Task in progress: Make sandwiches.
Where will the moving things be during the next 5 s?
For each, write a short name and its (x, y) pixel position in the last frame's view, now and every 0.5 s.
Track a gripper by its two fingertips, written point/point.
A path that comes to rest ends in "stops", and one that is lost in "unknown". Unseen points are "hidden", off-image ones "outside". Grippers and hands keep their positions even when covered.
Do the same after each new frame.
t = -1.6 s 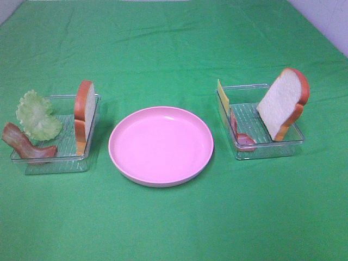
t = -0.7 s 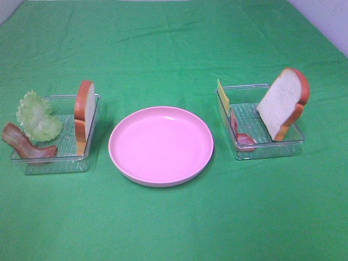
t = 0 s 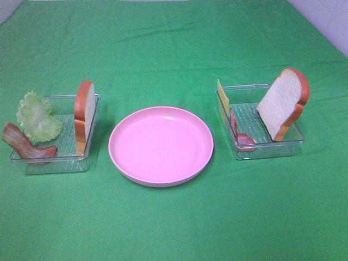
white bread slice: (84, 117) (84, 117) (84, 117) (84, 117) (84, 117) (84, 117) (83, 116) (85, 112) (113, 118) (142, 125) (165, 137)
left gripper: outside outside outside (0, 82)/(14, 79) (25, 90)/(54, 89) (60, 103)/(100, 104) (72, 108)/(91, 110) (68, 97)/(88, 102) (92, 107)/(113, 109) (117, 118)/(138, 116) (141, 132)/(161, 129)

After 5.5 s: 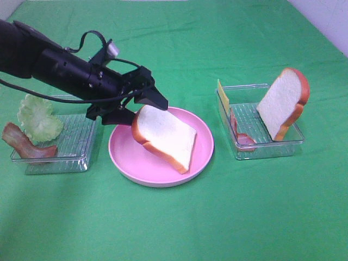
white bread slice: (164, 138) (160, 146) stops
green lettuce leaf: (38, 117) (38, 117) (38, 117) (38, 117) (39, 118) (39, 118) (36, 105) (95, 89) (154, 81) (179, 106) (176, 134)
left gripper: (136, 123)/(167, 109) (110, 81)/(145, 65) (54, 88)/(85, 80) (0, 100)/(27, 98) (6, 116)/(45, 114) (25, 108)/(33, 109) (26, 94)/(32, 95) (86, 79)/(92, 78) (147, 71)/(154, 69) (173, 95)/(179, 94) (167, 121)/(173, 121)

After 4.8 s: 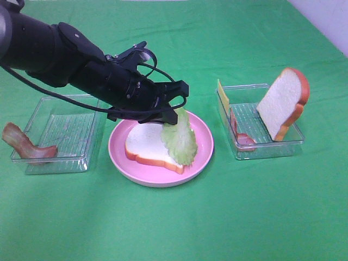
green lettuce leaf: (178, 136) (174, 133) (171, 137) stops
reddish-brown bacon strip: (27, 145) (27, 145) (27, 145) (27, 145) (27, 145) (27, 145) (31, 141) (64, 112) (98, 83) (130, 67) (157, 108)
left gripper: (171, 123)/(177, 123) (160, 120)/(170, 119) (131, 116)/(161, 110) (63, 100)/(96, 92) (0, 115)/(24, 113) (0, 137)/(27, 136) (6, 134)/(30, 133) (43, 104)/(60, 102) (79, 74)/(90, 72) (115, 59)/(121, 57) (147, 101)/(153, 99)

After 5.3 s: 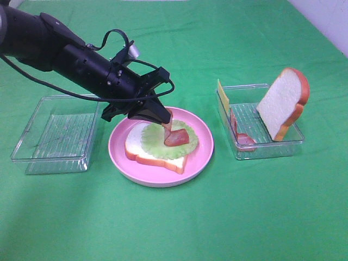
reddish-brown bacon strip: (172, 130) (160, 137) (157, 141) stops
left gripper: (164, 124)/(170, 122) (136, 128)/(163, 119) (83, 84)/(126, 75) outside outside outside outside outside outside outside outside
right gripper: outside outside outside outside outside outside outside outside (293, 84)/(337, 89) (273, 96)/(303, 99) (249, 110)/(264, 111)

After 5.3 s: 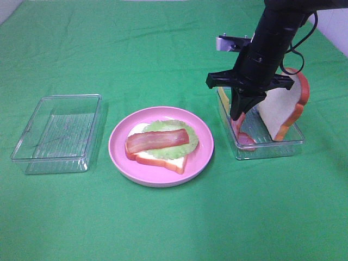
pink bacon strip: (240, 132) (233, 100) (161, 73) (118, 127) (150, 140) (159, 143) stops
yellow cheese slice: (223, 103) (223, 103) (223, 103) (223, 103) (223, 103) (223, 103) (223, 103) (223, 103) (223, 103) (225, 96) (195, 81)
right gripper: (233, 120)/(238, 119) (234, 86)/(238, 85) (167, 53)/(172, 53) (121, 111)/(126, 110) (167, 128)/(172, 126) (177, 116)/(204, 109) (200, 86)/(231, 82) (214, 83)/(236, 80) (218, 98)/(225, 97) (223, 96)/(228, 94) (196, 74)/(201, 73)

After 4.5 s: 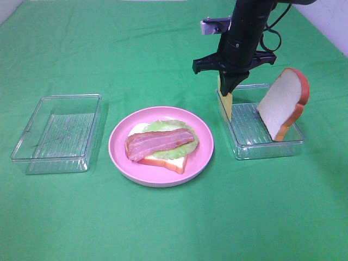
yellow cheese slice: (225, 96) (193, 80) (172, 106) (151, 135) (147, 141) stops
white bread slice: (283, 104) (283, 104) (283, 104) (283, 104) (283, 104) (283, 104) (283, 104) (283, 105) (281, 95) (274, 60) (214, 82)
right gripper: (223, 96)/(228, 94) (194, 73)/(199, 71) (178, 97)/(183, 96) (162, 124)/(168, 124) (194, 113)/(209, 115) (238, 93)/(264, 96) (281, 72)/(318, 76) (287, 87)/(316, 88) (290, 86)/(307, 82) (284, 52)/(304, 49) (228, 72)/(249, 73)

